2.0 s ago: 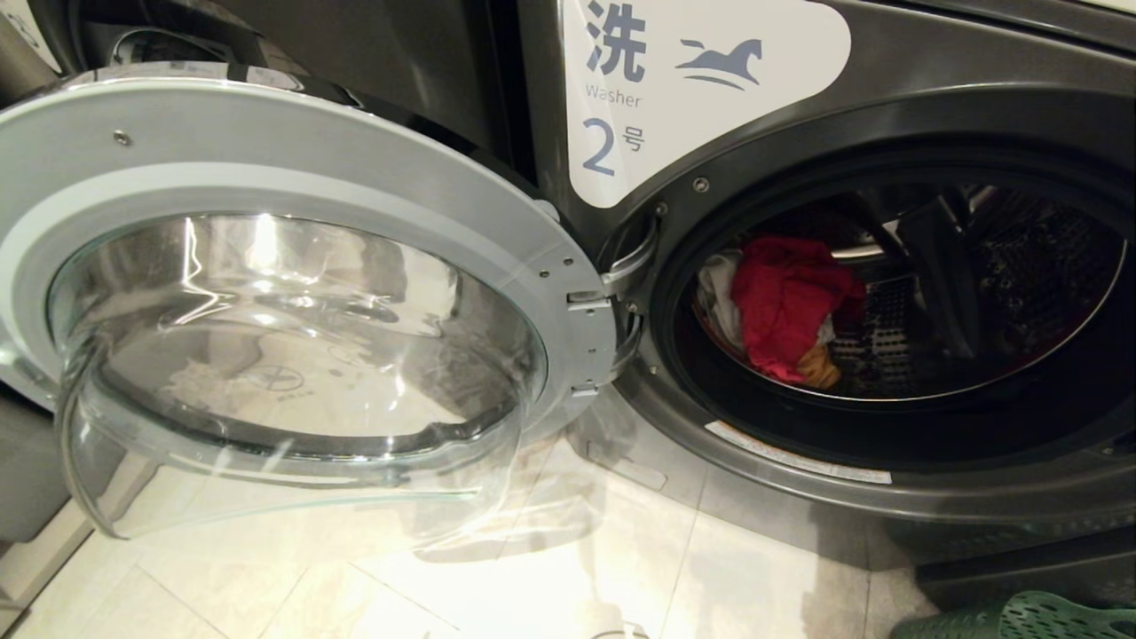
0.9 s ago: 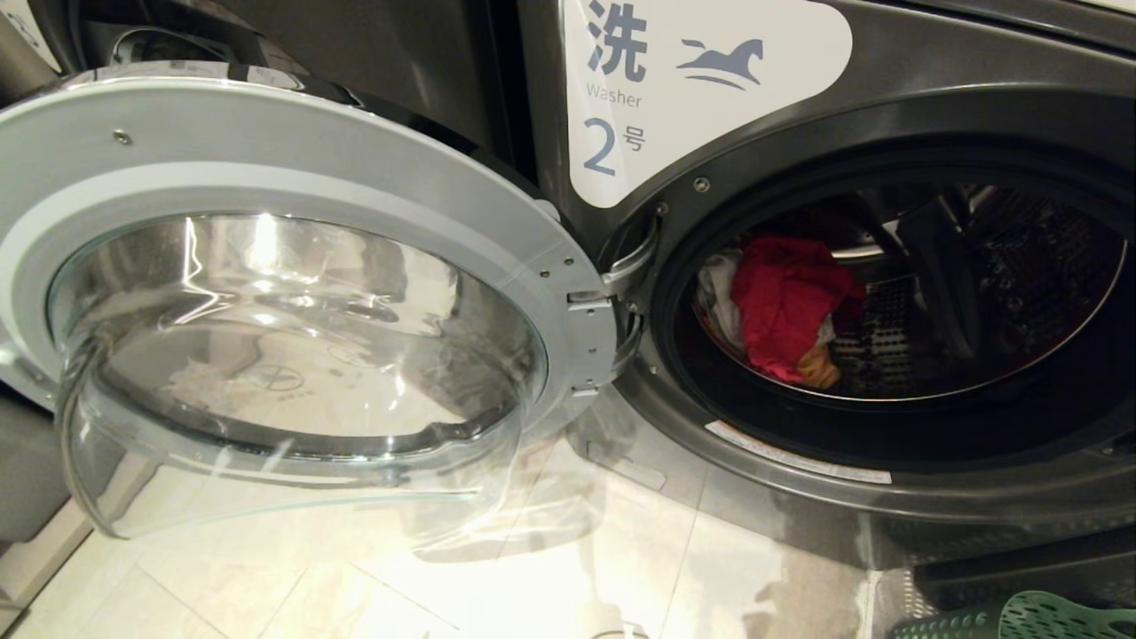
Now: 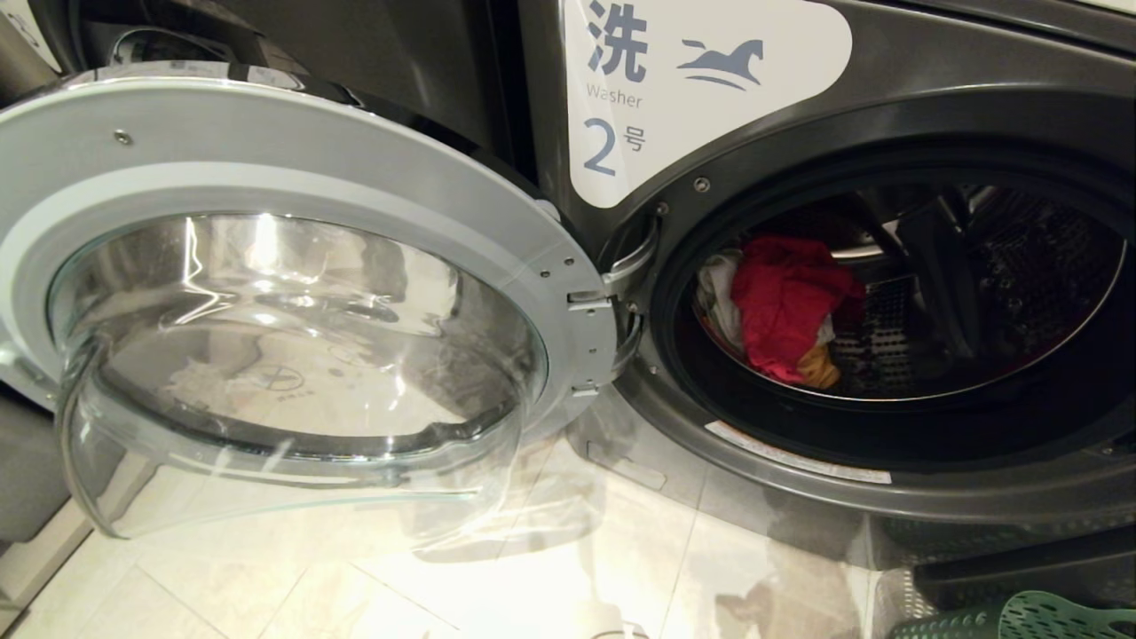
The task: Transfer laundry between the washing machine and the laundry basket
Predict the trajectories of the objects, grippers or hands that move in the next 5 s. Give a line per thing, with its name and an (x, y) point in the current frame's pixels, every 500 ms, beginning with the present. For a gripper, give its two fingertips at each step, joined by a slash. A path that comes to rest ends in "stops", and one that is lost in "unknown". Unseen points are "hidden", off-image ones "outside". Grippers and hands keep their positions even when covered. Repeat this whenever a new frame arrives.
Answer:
robot's right gripper: outside outside outside outside/(896, 598) (766, 560)/(822, 485) (737, 453)/(816, 426) (752, 392)/(839, 388) (738, 365)/(820, 369) (748, 324)/(826, 339) (743, 313)/(813, 333) (760, 321)/(824, 343)

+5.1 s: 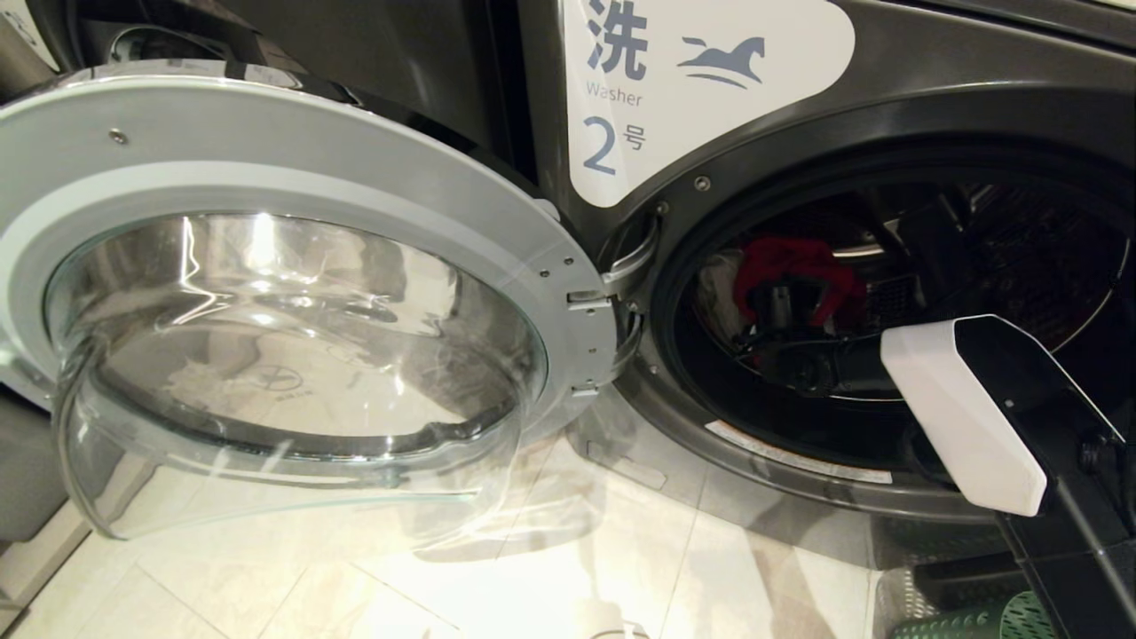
red garment: (793, 304) (794, 304) (796, 303) (797, 300) (797, 303) (800, 313) (808, 344) (871, 364) (943, 382) (985, 380) (967, 344)
yellow garment: hidden hidden hidden (792, 360) (783, 351) (788, 356) (801, 375) (845, 395) (894, 415) (943, 426) (967, 406)
light grey garment: (731, 298) (731, 298) (731, 298) (731, 298) (733, 301) (736, 308) (738, 320) (747, 326) (757, 330) stops
robot's right gripper: (760, 323)/(824, 346) (763, 338)/(813, 360) (787, 351)/(791, 353) (794, 326)/(798, 328) (811, 321)/(815, 323) (827, 327)/(833, 329) (842, 367)/(848, 369) (899, 414)/(907, 415) (995, 433)/(1006, 434) (1115, 420)/(1126, 420) outside

